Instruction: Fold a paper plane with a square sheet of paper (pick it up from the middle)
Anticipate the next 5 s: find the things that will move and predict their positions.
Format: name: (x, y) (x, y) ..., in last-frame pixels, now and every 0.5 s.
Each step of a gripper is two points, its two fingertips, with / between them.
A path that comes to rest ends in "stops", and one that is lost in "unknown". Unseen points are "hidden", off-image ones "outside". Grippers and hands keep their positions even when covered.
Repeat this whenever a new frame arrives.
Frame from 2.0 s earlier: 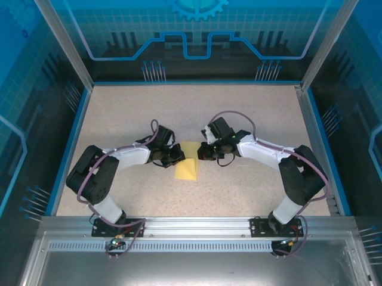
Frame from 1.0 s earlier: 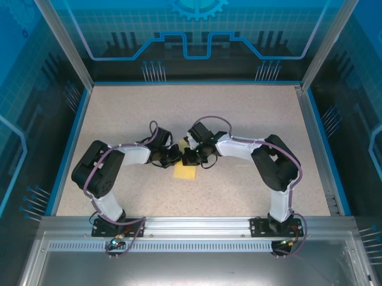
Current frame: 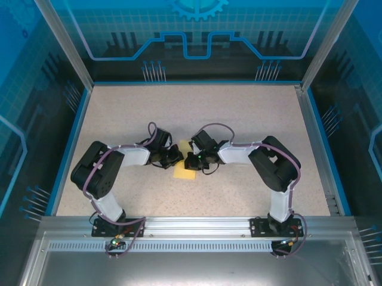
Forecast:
yellow paper sheet: (187, 159) (187, 160) (187, 160) (187, 160) (187, 160) (187, 160) (187, 160) (187, 160) (187, 160) (187, 160) (180, 141)
robot's left gripper: (182, 160)/(183, 160) (182, 161)/(183, 160) (182, 161)/(183, 161) (182, 161)/(185, 159) (177, 158)/(183, 153) (174, 163)/(181, 157) (176, 164)/(183, 158) (180, 164)/(185, 158) (183, 163)/(186, 161) (186, 160)/(186, 160) (178, 143)/(179, 143)
robot's right gripper: (186, 168)/(186, 168) (188, 172)/(188, 172) (195, 179)/(195, 179) (197, 168)/(203, 168) (189, 159)/(197, 159) (192, 158)/(199, 158) (191, 161)/(194, 161) (193, 160)/(194, 160) (192, 159)/(193, 159) (194, 159)/(196, 160) (211, 143)/(225, 144)

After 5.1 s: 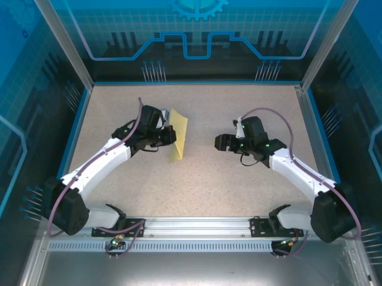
yellow paper sheet: (177, 135) (159, 139) (175, 143) (183, 146) (191, 150) (191, 150) (190, 152) (192, 154) stops
robot's left gripper: (174, 137)/(175, 137) (167, 139)/(167, 139) (183, 148)/(183, 148) (190, 152)/(195, 157) (195, 141)/(210, 144) (153, 155)/(170, 148) (144, 160)/(160, 149) (147, 156)/(163, 145) (175, 156)/(191, 149) (186, 155)/(197, 149) (186, 156)/(197, 150)
robot's right gripper: (217, 142)/(232, 144) (236, 146)/(254, 151) (244, 148)/(262, 154) (244, 148)/(262, 155) (236, 149)/(254, 155) (184, 147)/(200, 147) (167, 154)/(181, 152) (173, 165)/(185, 160) (202, 159)/(219, 161) (203, 164)/(215, 168) (202, 167)/(211, 170)

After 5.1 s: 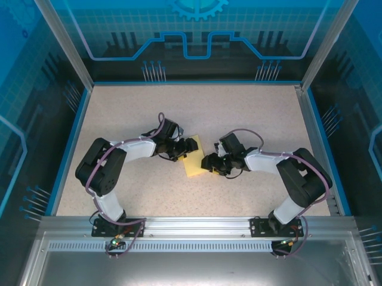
robot's left gripper: (186, 156)/(197, 150) (186, 156)/(197, 150) (185, 158)/(196, 152) (185, 158)/(196, 152) (185, 153)/(195, 146) (184, 155)/(194, 150) (184, 155)/(195, 149) (183, 146)/(192, 141) (182, 151)/(189, 146) stops
robot's right gripper: (202, 167)/(210, 171) (204, 170)/(207, 171) (204, 170)/(207, 171) (206, 169)/(206, 169) (210, 172)/(210, 172) (204, 165)/(204, 165) (194, 159)/(194, 159) (195, 162)/(195, 162) (191, 158)/(191, 158) (188, 159)/(188, 159) (189, 160)/(189, 160)

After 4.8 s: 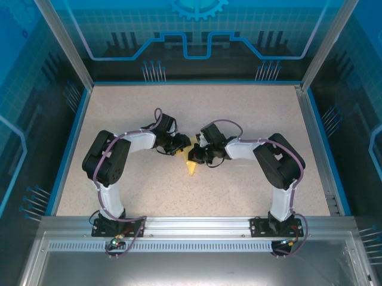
robot's left gripper: (182, 151)/(189, 146) (182, 151)/(189, 146) (182, 151)/(189, 146) (182, 151)/(189, 146) (182, 151)/(189, 146) (181, 151)/(188, 146) (171, 148)/(178, 143) (175, 153)/(181, 148) (183, 152)/(187, 149) (183, 153)/(187, 150) (183, 152)/(184, 151)

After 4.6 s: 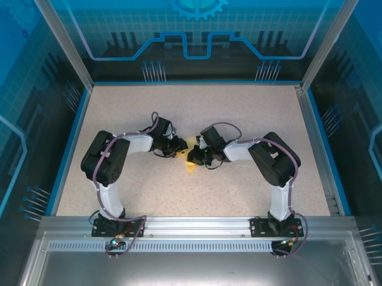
robot's left gripper: (183, 153)/(187, 150) (183, 153)/(183, 152) (185, 158)/(185, 158) stops
robot's right gripper: (188, 161)/(188, 161) (187, 161)/(187, 161) (187, 161)/(187, 161) (187, 161)/(187, 161) (188, 160)/(188, 160) (195, 160)/(195, 160) (195, 163)/(195, 163) (196, 155)/(196, 155) (198, 154)/(198, 154) (198, 154)/(198, 154) (200, 152)/(200, 152)

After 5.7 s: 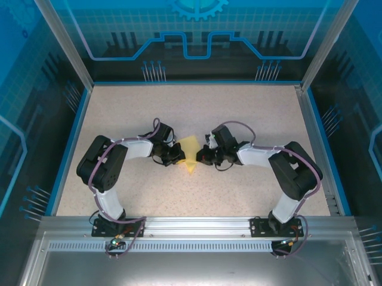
robot's right gripper: (196, 160)/(196, 160) (190, 171)/(190, 171) (188, 170)/(188, 170) (189, 174)/(189, 174) (191, 166)/(191, 166) (194, 163)/(194, 163) (190, 167)/(190, 167) (189, 166)/(189, 166) (188, 169)/(188, 169) (188, 172)/(188, 172) (192, 163)/(192, 163)

